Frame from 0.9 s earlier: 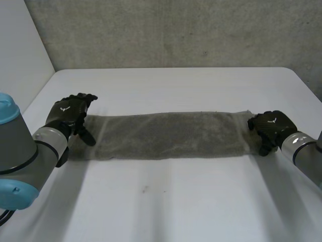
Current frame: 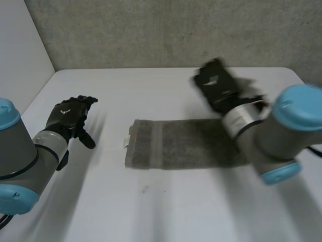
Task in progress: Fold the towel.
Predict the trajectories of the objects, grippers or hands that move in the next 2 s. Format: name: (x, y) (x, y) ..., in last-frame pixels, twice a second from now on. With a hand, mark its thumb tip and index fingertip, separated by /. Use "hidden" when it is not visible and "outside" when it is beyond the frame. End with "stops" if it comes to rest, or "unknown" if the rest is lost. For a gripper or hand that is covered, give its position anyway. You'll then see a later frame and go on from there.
gray towel: (196, 136) (172, 142) (176, 144) (162, 141) (155, 144)
left hand: (93, 146)/(97, 100) (101, 142)/(107, 95) (135, 157)/(144, 114) (112, 153)/(120, 105) (117, 144)/(121, 95)
right hand: (214, 101)/(196, 82) (170, 139)/(147, 102) (219, 159)/(206, 137) (168, 163)/(154, 143) (160, 143)/(145, 106)

